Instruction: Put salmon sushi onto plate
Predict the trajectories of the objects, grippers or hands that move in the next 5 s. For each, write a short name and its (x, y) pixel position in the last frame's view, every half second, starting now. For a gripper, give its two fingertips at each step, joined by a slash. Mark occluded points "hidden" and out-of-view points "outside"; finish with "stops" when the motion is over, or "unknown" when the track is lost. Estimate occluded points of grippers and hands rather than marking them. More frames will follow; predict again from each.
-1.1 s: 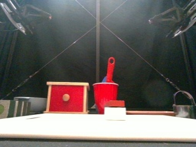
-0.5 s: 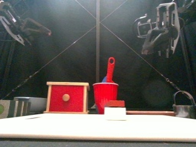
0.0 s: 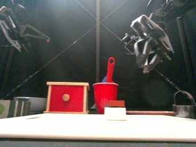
red and white salmon sushi: (115, 110) (115, 110) (115, 110) (115, 110) (121, 110) (156, 73) (155, 91) (151, 103) (150, 106) (149, 109) (149, 109)
robot's left gripper: (48, 40)/(48, 40) (47, 41)/(47, 41) (46, 40)/(46, 40) (46, 41)/(46, 41) (45, 42)/(45, 42) (45, 43)/(45, 42) (45, 43)/(45, 43) stops
robot's right gripper: (138, 64)/(148, 74) (112, 75)/(137, 89) (102, 97)/(132, 105) (97, 110)/(127, 113) (103, 110)/(127, 111) (142, 75)/(161, 77) (144, 90)/(158, 91) (144, 105)/(157, 107) (136, 96)/(152, 99) (139, 70)/(150, 78) (127, 46)/(130, 62)

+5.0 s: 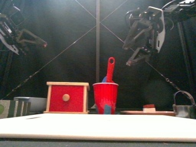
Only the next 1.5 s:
robot's left gripper: (45, 44)/(45, 44) (46, 38)/(46, 38) (46, 38)/(46, 38) (46, 41)/(46, 41)
robot's right gripper: (127, 45)/(130, 61) (130, 46)/(130, 61) (188, 61)/outside outside

